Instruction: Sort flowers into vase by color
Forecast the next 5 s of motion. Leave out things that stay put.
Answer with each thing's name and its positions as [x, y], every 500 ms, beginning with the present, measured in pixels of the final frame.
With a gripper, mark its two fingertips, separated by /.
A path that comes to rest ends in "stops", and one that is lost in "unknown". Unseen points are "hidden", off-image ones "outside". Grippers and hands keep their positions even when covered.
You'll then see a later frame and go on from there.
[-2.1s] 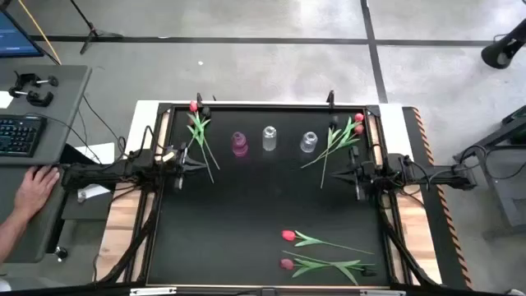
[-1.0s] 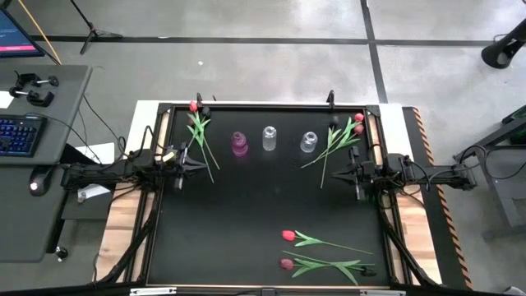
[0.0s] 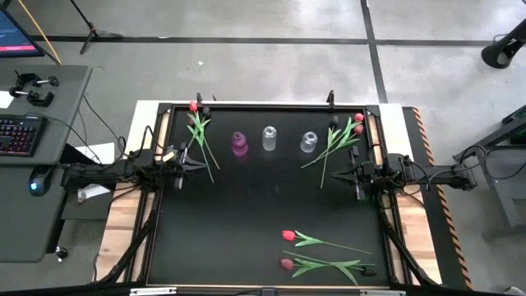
robot's right gripper: [331, 175]/[331, 175] [331, 175]/[331, 175] [331, 175]/[331, 175] [331, 175]/[331, 175] [331, 175]/[331, 175] [331, 175]/[331, 175] [337, 165]/[337, 165] [354, 122]/[354, 122] [347, 122]/[347, 122] [341, 131]/[346, 134] [336, 135]/[341, 139]

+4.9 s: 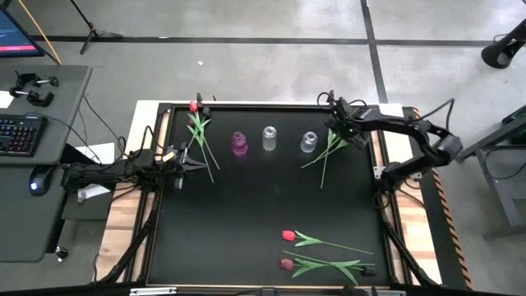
red tulip: [344, 135] [344, 135] [341, 136] [313, 96] [283, 86] [270, 87] [269, 92] [269, 101] [270, 109] stops
robot's right gripper: [336, 134]/[342, 138] [339, 135]/[342, 137] [340, 135]/[340, 135] [322, 87]/[322, 87] [275, 97]/[275, 97] [270, 95]/[270, 95] [268, 100]/[268, 100] [268, 108]/[269, 107] [278, 125]/[284, 116] [302, 187]/[305, 179] [326, 253]/[325, 240]

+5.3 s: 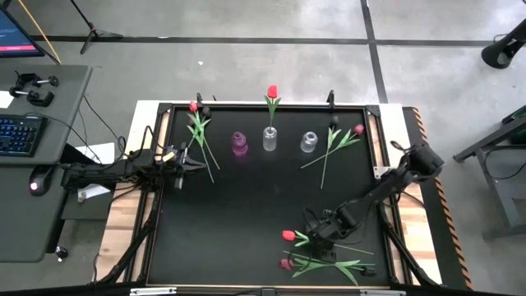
red tulip: [316, 242] [316, 240] [305, 211] [279, 137] [271, 105] [272, 93] [272, 93] [269, 107] [264, 116] stops
robot's left gripper: [207, 167]/[207, 167] [207, 167]/[207, 167] [207, 167]/[207, 167] [207, 167]/[207, 167] [207, 167]/[207, 167] [207, 167]/[207, 167] [207, 167]/[207, 167] [207, 167]/[207, 167] [207, 167]/[207, 167] [198, 155]/[198, 155] [194, 128]/[194, 128]
robot's right gripper: [321, 251]/[322, 238] [322, 240]/[322, 236] [318, 224]/[318, 224] [272, 138]/[272, 138] [268, 105]/[268, 105] [272, 95]/[272, 95] [272, 98]/[272, 98] [270, 101]/[272, 98] [270, 115]/[277, 104] [295, 119]/[302, 109] [298, 121]/[306, 111]

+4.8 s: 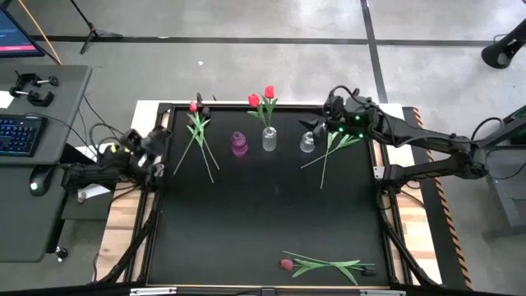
red tulip: [201, 129] [201, 129] [201, 129] [201, 129] [202, 124] [205, 105] [222, 100] [249, 103] [275, 106] [274, 99] [273, 94]
robot's left gripper: [168, 129]/[168, 129] [209, 118]/[212, 119] [194, 128]/[201, 126] [197, 131]/[204, 128] [200, 130]/[202, 129] [201, 113]/[201, 113] [212, 96]/[212, 96] [269, 110]/[269, 110] [279, 106]/[279, 106] [274, 99]/[274, 99] [273, 95]/[273, 95]
robot's right gripper: [300, 120]/[307, 110] [295, 123]/[302, 113] [294, 125]/[302, 116] [293, 126]/[301, 117] [292, 128]/[300, 119] [292, 128]/[300, 119] [286, 115]/[293, 106] [294, 94]/[300, 86] [315, 85]/[320, 76] [312, 89]/[318, 80] [312, 89]/[318, 80]

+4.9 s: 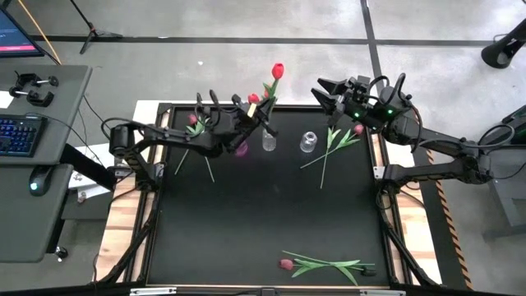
red tulip: [273, 94] [274, 96] [275, 98] [276, 111] stops
black tulip: [330, 145] [330, 145] [330, 145] [330, 145] [330, 145] [330, 145] [330, 145] [330, 145] [334, 120] [304, 119] [275, 117]
robot's left gripper: [273, 96]/[273, 96] [276, 100]/[276, 100] [275, 100]/[276, 101] [276, 104]/[281, 110] [264, 99]/[270, 106] [234, 98]/[239, 106] [232, 97]/[237, 104] [232, 99]/[237, 106] [205, 82]/[211, 89] stops
robot's right gripper: [312, 89]/[318, 80] [312, 89]/[318, 80] [312, 89]/[318, 80] [312, 89]/[318, 80] [312, 88]/[319, 81] [329, 137]/[340, 139] [326, 135]/[338, 138] [329, 139]/[334, 139] [335, 111]/[335, 111] [322, 98]/[322, 98] [291, 114]/[291, 114]

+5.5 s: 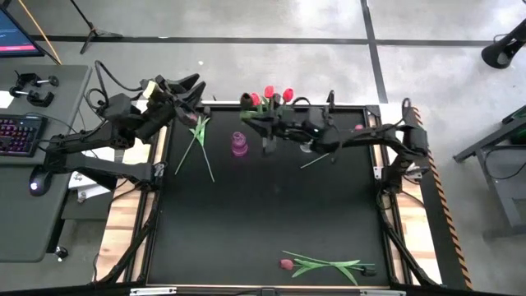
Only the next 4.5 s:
black tulip: [246, 116] [236, 109] [233, 104] [232, 106] [232, 110] [228, 123] [224, 133] stops
robot's left gripper: [197, 75]/[203, 82] [188, 73]/[193, 80] [188, 74]/[194, 80] [189, 74]/[193, 80] [189, 74]/[194, 80] [188, 74]/[193, 80] [188, 74]/[194, 81] [190, 77]/[199, 82] [183, 108]/[191, 111] [189, 136]/[196, 139]
robot's right gripper: [243, 117]/[243, 117] [230, 107]/[230, 107] [231, 103]/[231, 103] [230, 107]/[230, 107] [229, 112]/[231, 109] [227, 116]/[233, 106] [237, 100]/[243, 88] [271, 80]/[278, 66] [271, 94]/[277, 82] [271, 99]/[277, 87]

